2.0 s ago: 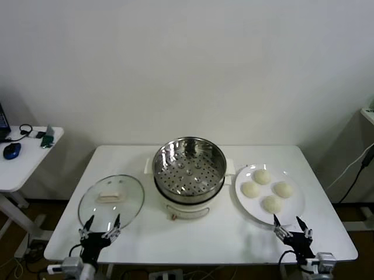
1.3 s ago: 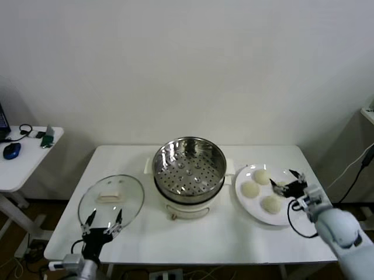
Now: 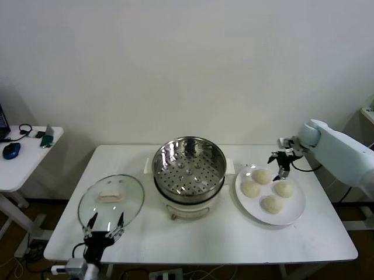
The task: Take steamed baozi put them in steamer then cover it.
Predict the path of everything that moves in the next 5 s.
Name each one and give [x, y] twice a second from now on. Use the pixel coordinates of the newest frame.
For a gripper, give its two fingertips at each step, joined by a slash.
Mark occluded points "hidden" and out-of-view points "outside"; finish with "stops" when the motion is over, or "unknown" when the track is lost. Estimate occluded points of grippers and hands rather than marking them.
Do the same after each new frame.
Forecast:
white baozi: [262, 177] [262, 177] [261, 176] [257, 165] [238, 134] [200, 143] [189, 156] stops
robot's right gripper: [267, 164]/[271, 181] [263, 167]/[268, 184] [263, 168]/[267, 182] [260, 148]/[265, 161] [218, 121]/[231, 133] [190, 144]/[206, 151] [183, 151]/[198, 157] [183, 151]/[201, 158] [208, 130]/[225, 144] [251, 151]/[259, 170] [255, 174]/[260, 193]

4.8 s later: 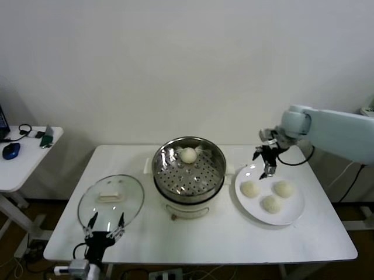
white baozi: [250, 189] [250, 189] [250, 186] [249, 169] [229, 150] [189, 146] [173, 164] [171, 170] stops
robot's right gripper: [255, 168]/[261, 187] [253, 178]/[257, 196] [251, 180]/[253, 196] [252, 168]/[255, 181] [221, 130]/[224, 145] [180, 147]/[185, 162] [172, 160]/[177, 175] [171, 158]/[177, 177] [206, 137]/[214, 157] [264, 164]/[272, 184] [274, 186]/[280, 207]

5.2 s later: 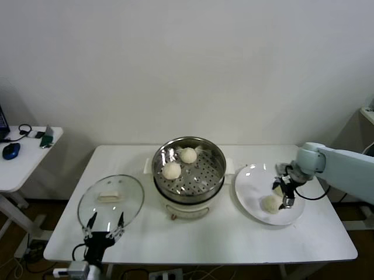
white baozi: [272, 204] [272, 202] [258, 168] [237, 134] [194, 160] [189, 184] [188, 185] stops
robot's right gripper: [274, 191]/[279, 211] [271, 195]/[275, 212] [265, 175]/[271, 190] [224, 125]/[237, 139] [186, 161]/[205, 168] [181, 182]/[200, 187] [175, 182]/[198, 188] [221, 146]/[243, 157] [280, 152]/[295, 170] [288, 170]/[298, 188] [283, 177]/[291, 195]

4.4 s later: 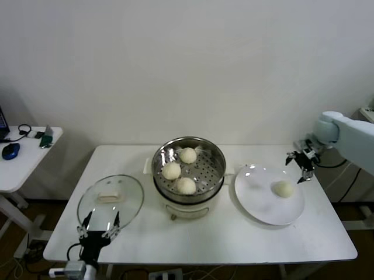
white baozi: [283, 189] [283, 189] [283, 188] [281, 176] [245, 140] [212, 148] [206, 164] [205, 169] stops
robot's left gripper: [91, 212]/[117, 211] [91, 213]/[118, 213] [91, 213]/[117, 212] [92, 211]/[118, 211] [95, 207]/[120, 207] [93, 208]/[119, 208] [93, 209]/[119, 209] [91, 208]/[117, 208] [92, 207]/[118, 207] [92, 202]/[118, 202] [87, 197]/[114, 198]
robot's right gripper: [288, 167]/[298, 186] [283, 176]/[291, 194] [282, 180]/[288, 196] [280, 169]/[285, 184] [243, 127]/[249, 143] [206, 143]/[212, 158] [205, 158]/[211, 173] [203, 157]/[210, 176] [196, 125]/[197, 145] [238, 93]/[224, 109] [286, 121]/[266, 131]

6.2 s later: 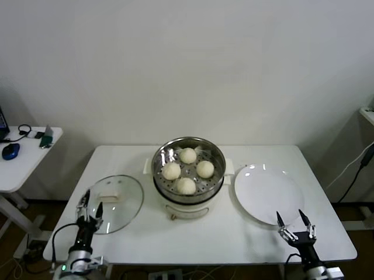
glass lid with white handle: [111, 204] [111, 204] [111, 204] [108, 198] [100, 183] [92, 168] [126, 154] [164, 152] [190, 156] [189, 164] [189, 165]
robot's left gripper: [90, 191]/[103, 202] [98, 191]/[105, 203] [102, 185]/[107, 196] [105, 186]/[107, 191] [101, 183]/[102, 184] [79, 154]/[80, 155] [115, 132]/[116, 133] [161, 129]/[161, 130] [186, 137]/[186, 139] [186, 145]/[186, 146] [184, 146]/[184, 148]
robot's right gripper: [300, 209]/[277, 211] [300, 215]/[277, 216] [299, 219]/[276, 219] [296, 220]/[273, 220] [296, 219]/[273, 219] [296, 215]/[272, 215] [296, 211]/[272, 211] [296, 211]/[272, 211] [300, 213]/[276, 212] stops

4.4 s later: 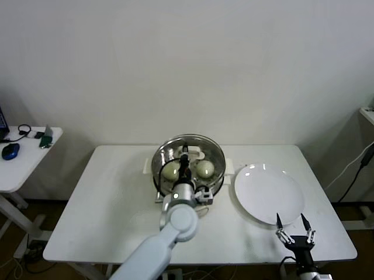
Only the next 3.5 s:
robot's left gripper: [186, 144]/[186, 145] [185, 146]/[185, 148] [185, 147]/[185, 148] [185, 146]/[186, 149] [184, 143]/[186, 157] [152, 142]/[167, 159] [110, 162]/[135, 171] [99, 189]/[123, 192]
robot's right gripper: [302, 213]/[277, 212] [302, 214]/[278, 213] [299, 214]/[275, 213] [298, 213]/[274, 212] [297, 212]/[273, 211] [297, 209]/[273, 208] [296, 209]/[272, 207] [294, 210]/[270, 209]

